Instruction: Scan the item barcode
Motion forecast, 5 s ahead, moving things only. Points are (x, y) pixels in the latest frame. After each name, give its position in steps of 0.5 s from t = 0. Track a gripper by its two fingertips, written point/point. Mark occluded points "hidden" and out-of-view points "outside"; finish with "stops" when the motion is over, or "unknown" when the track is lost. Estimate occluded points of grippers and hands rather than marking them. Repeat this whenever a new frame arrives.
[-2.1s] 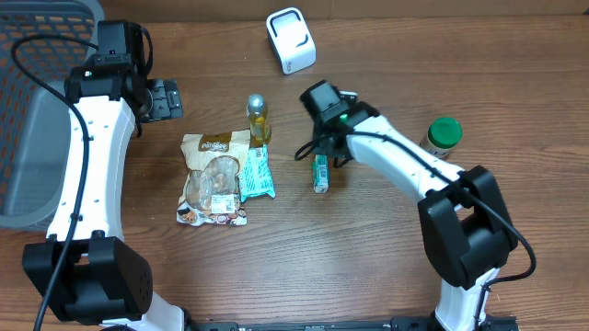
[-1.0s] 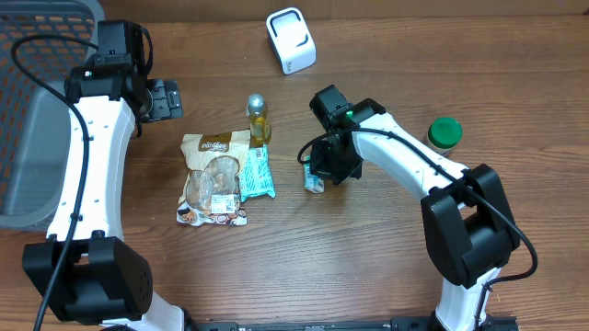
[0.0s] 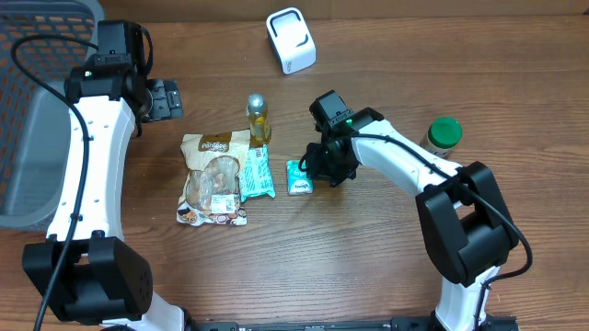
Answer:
small teal tissue pack: (299, 177) (298, 178) (297, 179) (296, 179) (295, 179) (295, 179) (295, 180) (300, 177) (315, 172) stops
robot's right gripper: (310, 177)/(319, 178) (304, 176)/(313, 177) (302, 183)/(311, 184) (300, 182)/(312, 183) (299, 182)/(313, 183) (301, 182)/(310, 183) (301, 184)/(306, 184) (306, 184)/(306, 184) (324, 174)/(324, 174) stops

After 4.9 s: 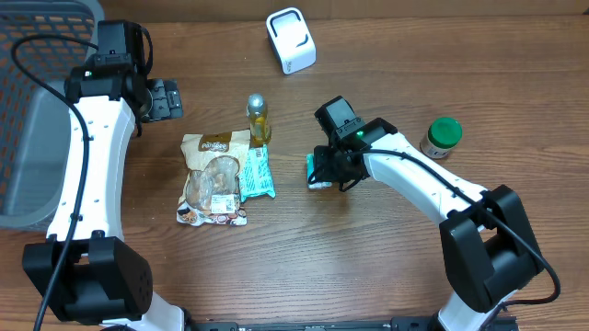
small teal tissue pack: (318, 171) (318, 171) (318, 171) (318, 170) (318, 170) (317, 165) (314, 121) (310, 39) (298, 10) hidden hidden
robot's right gripper: (326, 174)/(326, 174) (326, 174)/(326, 174) (326, 174)/(326, 174) (326, 173)/(326, 173) (325, 173)/(326, 173) (324, 171)/(324, 171) (315, 122)/(316, 122) (319, 47)/(320, 47) (313, 20)/(313, 20) (294, 16)/(294, 16) (295, 14)/(296, 14)

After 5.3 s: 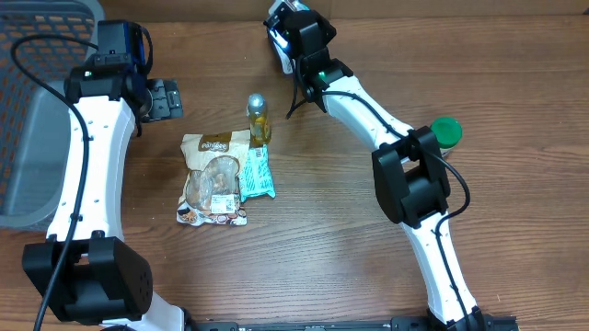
small teal tissue pack: (294, 15) (294, 17) (293, 18) (292, 20) (341, 97) (360, 149) (365, 151) (365, 151) (386, 151) (407, 152) (413, 151)
robot's right gripper: (309, 22)/(309, 21) (304, 19)/(304, 19) (300, 27)/(300, 27) (306, 34)/(306, 33) (348, 92)/(348, 92) (365, 147)/(368, 147) (361, 139)/(382, 140) (347, 132)/(362, 133) (349, 155)/(352, 156) (387, 157)/(391, 157) (388, 154)/(395, 155)

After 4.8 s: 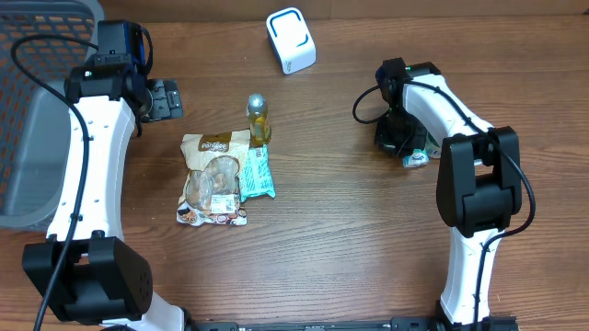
robot's right gripper: (394, 156)/(400, 156) (367, 151)/(378, 153) (336, 151)/(355, 154) (322, 149)/(360, 155) (322, 142)/(360, 147) (317, 126)/(354, 132) (319, 132)/(356, 137) (322, 151)/(360, 157) (319, 149)/(359, 156) (295, 142)/(339, 141) (281, 139)/(325, 135)

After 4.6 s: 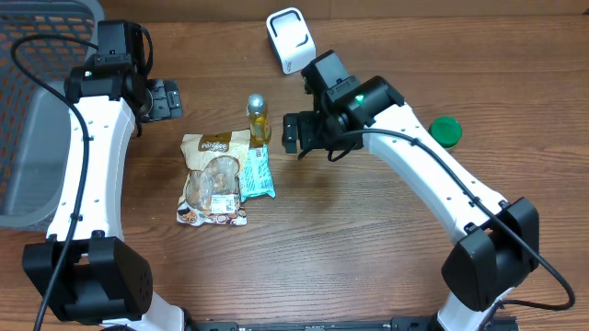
robot's right gripper: (287, 144)/(331, 140) (280, 139)/(323, 135) (277, 135)/(321, 131) (277, 135)/(321, 131) (273, 126)/(315, 122) (267, 109)/(310, 105) (259, 91)/(302, 86) (249, 93)/(295, 86) (247, 106)/(290, 99) (242, 113)/(274, 106) (244, 111)/(274, 105)

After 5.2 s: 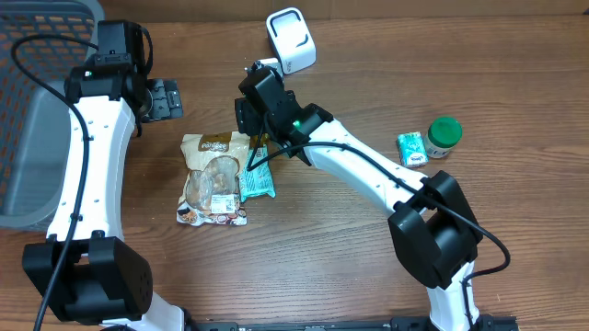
yellow bottle with silver cap: (259, 120) (258, 122) (270, 123) (289, 122) (305, 124) (305, 123) hidden (304, 112) stops
robot's right gripper: (243, 111)/(274, 104) (250, 111)/(265, 108) (252, 111)/(265, 108) (276, 109)/(288, 107) (300, 107)/(312, 106) (301, 111)/(314, 109) (298, 113)/(318, 111) (285, 105)/(318, 102) (284, 83)/(321, 76) (289, 70)/(331, 63) (282, 98)/(320, 89)

